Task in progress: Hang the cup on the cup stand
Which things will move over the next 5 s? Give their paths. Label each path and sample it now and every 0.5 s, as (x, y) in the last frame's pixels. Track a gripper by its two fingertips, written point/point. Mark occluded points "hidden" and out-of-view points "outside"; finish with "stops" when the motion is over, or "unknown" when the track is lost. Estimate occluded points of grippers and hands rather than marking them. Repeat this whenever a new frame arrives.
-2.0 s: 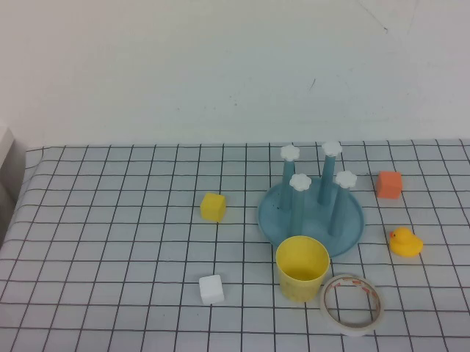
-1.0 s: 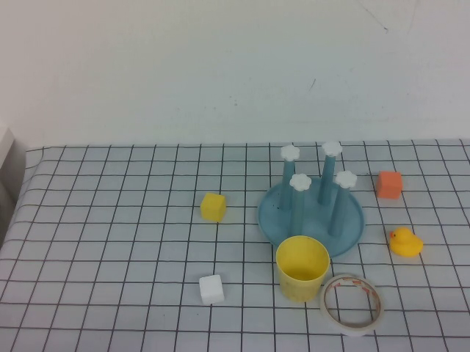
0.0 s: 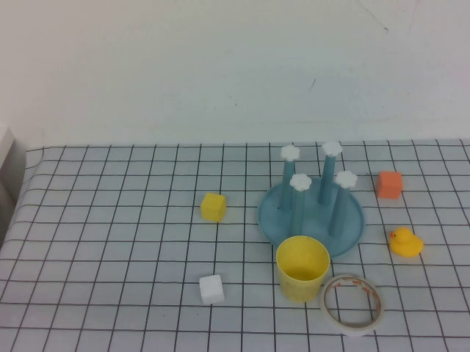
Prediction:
yellow cup: (303, 268) (303, 268) (303, 268) (303, 268) (301, 269) (300, 271) (281, 246) (250, 202) (197, 197) (167, 190) (125, 188)
robot's left gripper: outside outside outside (32, 313)/(32, 313) (48, 315)/(48, 315) (61, 326)/(61, 326) (64, 300)/(64, 300) (62, 232)/(64, 195) (124, 241)/(122, 192) (121, 238)/(114, 183) (108, 224)/(91, 162)
robot's right gripper: outside outside outside (379, 244)/(379, 244) (305, 250)/(319, 233) (295, 260)/(308, 244) (302, 262)/(303, 261) (270, 158)/(271, 156) (198, 162)/(198, 159) (172, 155)/(172, 151) (129, 152)/(130, 148)

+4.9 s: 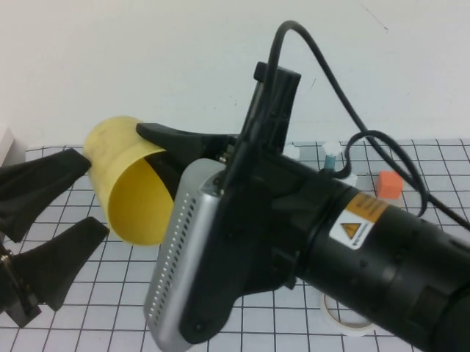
yellow cup: (132, 180) (95, 218) (98, 219) (100, 220) (100, 221) (97, 214) (78, 127) (190, 78) (261, 91) (299, 114) (300, 128)
robot's left gripper: (108, 224)/(92, 163) (102, 221)/(86, 160) (93, 215)/(85, 163) (90, 213)/(86, 164) (78, 207)/(86, 171) (71, 203)/(82, 169) (31, 93)/(66, 75) (180, 32)/(215, 37) (283, 64)/(314, 92) (302, 85)/(328, 109) (303, 105)/(327, 126)
robot's right gripper: (135, 137)/(136, 134) (102, 169)/(103, 166) (104, 180)/(106, 176) (116, 184)/(121, 176) (121, 215)/(159, 172) (111, 279)/(144, 219) outside outside outside stops

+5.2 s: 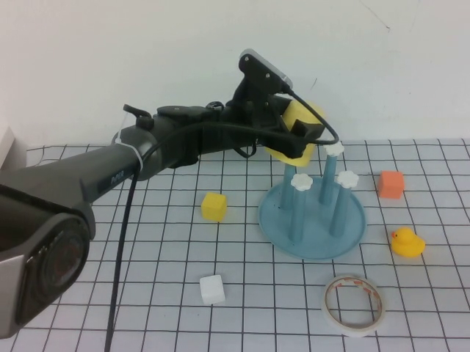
yellow cup: (297, 133) (289, 169) (289, 172) (289, 175) stops
robot's left gripper: (297, 108)/(322, 127) (291, 108)/(322, 124) (287, 61)/(306, 77) outside outside outside (5, 257)/(6, 257) outside outside outside outside

